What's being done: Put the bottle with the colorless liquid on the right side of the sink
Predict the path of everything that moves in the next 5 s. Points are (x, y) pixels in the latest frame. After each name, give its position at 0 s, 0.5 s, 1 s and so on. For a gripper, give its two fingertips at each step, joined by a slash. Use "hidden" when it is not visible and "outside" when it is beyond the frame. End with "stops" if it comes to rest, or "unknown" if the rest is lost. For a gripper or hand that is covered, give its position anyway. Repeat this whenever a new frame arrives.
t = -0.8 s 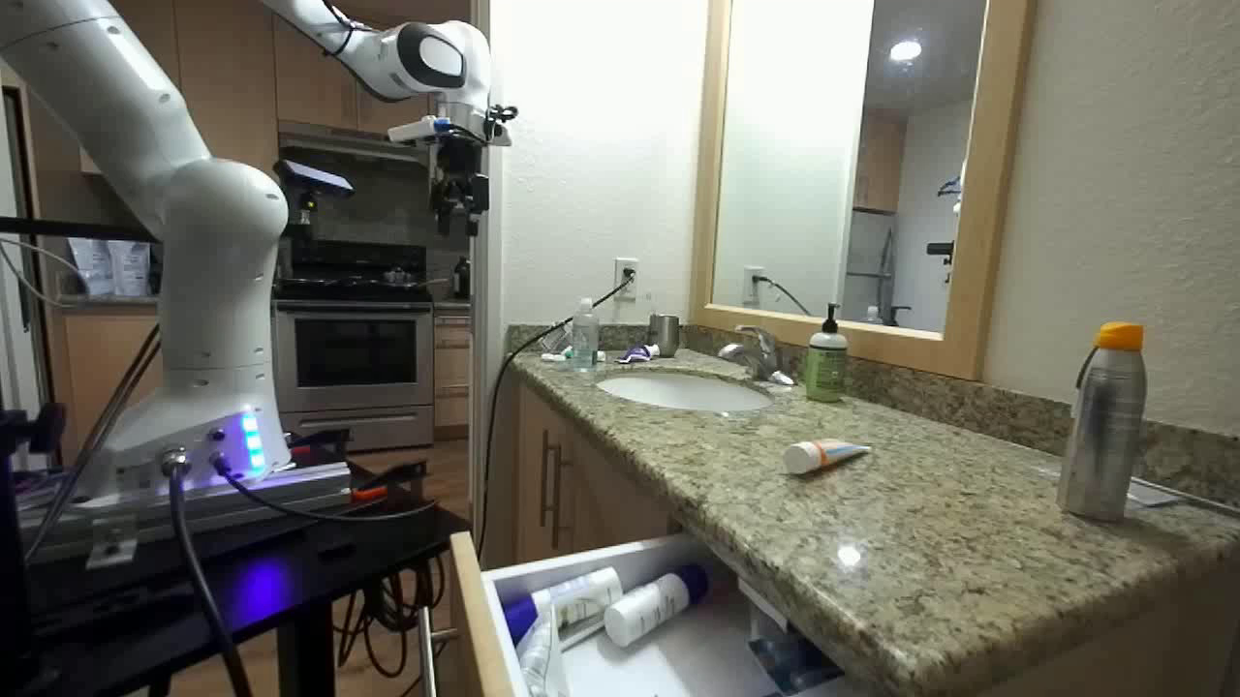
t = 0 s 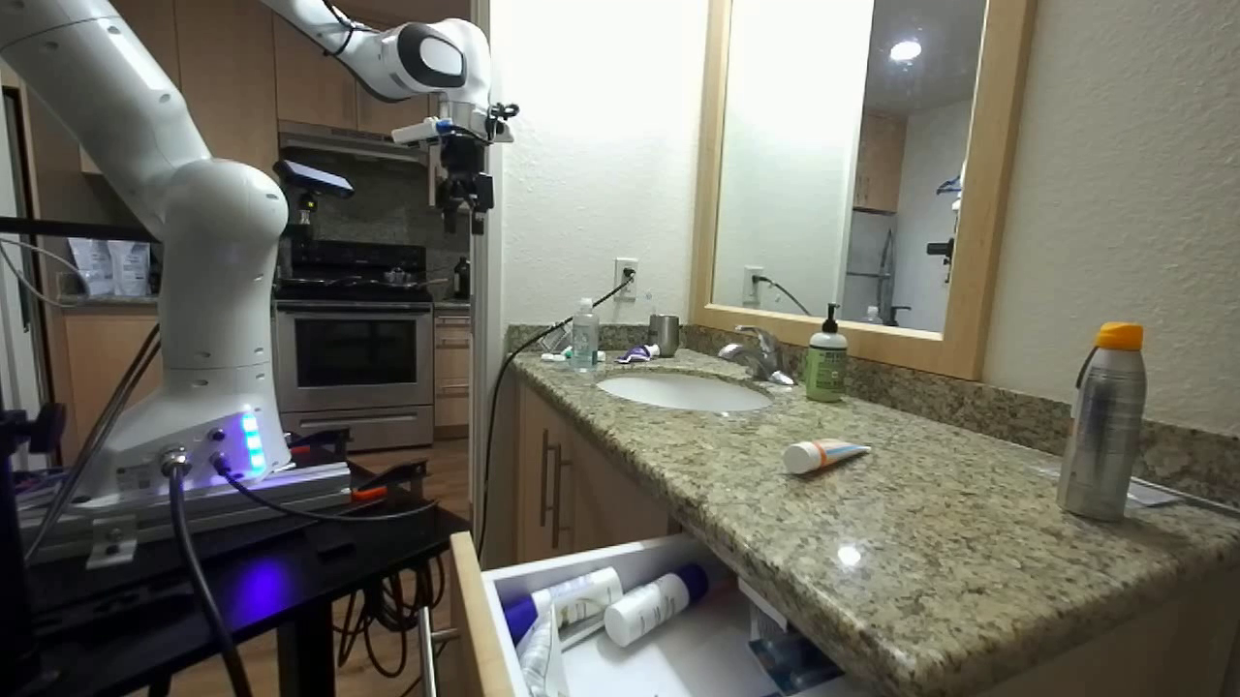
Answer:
gripper: (479, 234)/(452, 233) (544, 237)/(527, 235) (569, 251)/(555, 252) (593, 282)/(590, 277) (571, 291)/(571, 283) (594, 303)/(596, 295) (589, 307)/(593, 299) (591, 320)/(598, 313) (586, 322)/(594, 316) (578, 326)/(586, 320) (571, 328)/(578, 323)

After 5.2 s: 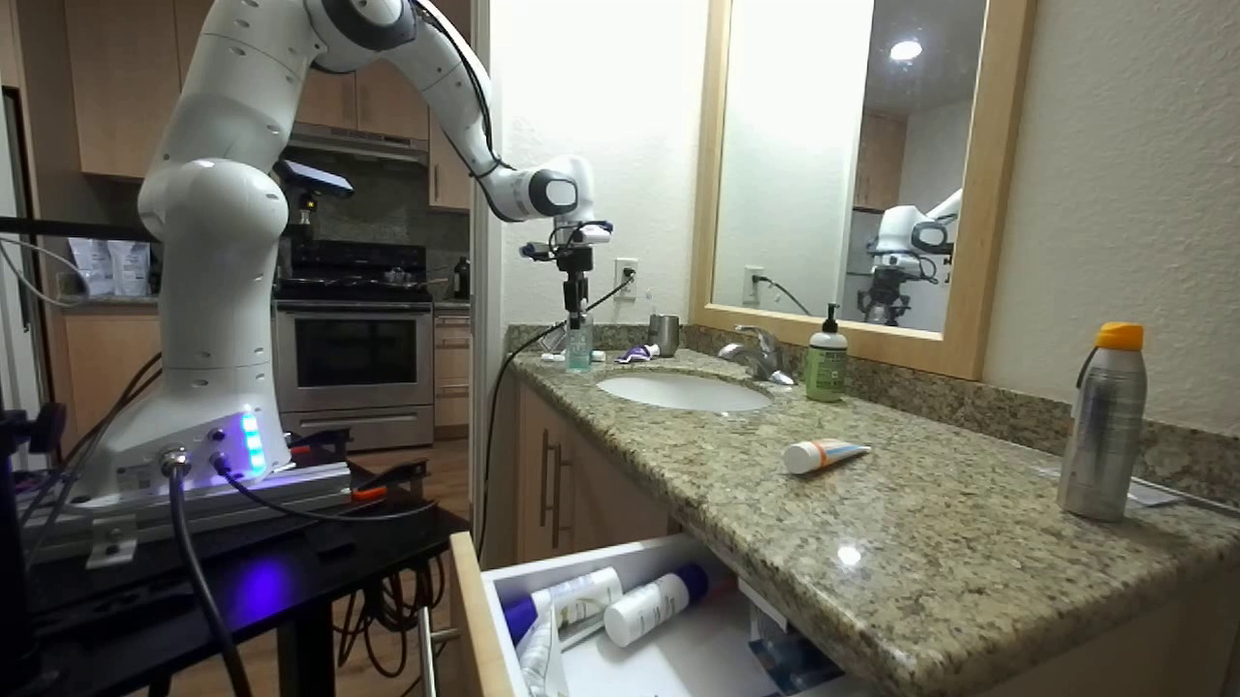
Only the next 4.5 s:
clear plastic bottle: (579, 337) (592, 328) (645, 246) (731, 195) (806, 221) (754, 314) (765, 347) (781, 356) (787, 378) (787, 378)
gripper: (577, 328)/(581, 324) (590, 323)/(593, 319) (641, 239)/(646, 231) (719, 177)/(732, 167) (789, 211)/(817, 201) (736, 305)/(769, 303) (750, 334)/(786, 334) (766, 343)/(803, 342) (770, 360)/(810, 360) (775, 286)/(827, 274)

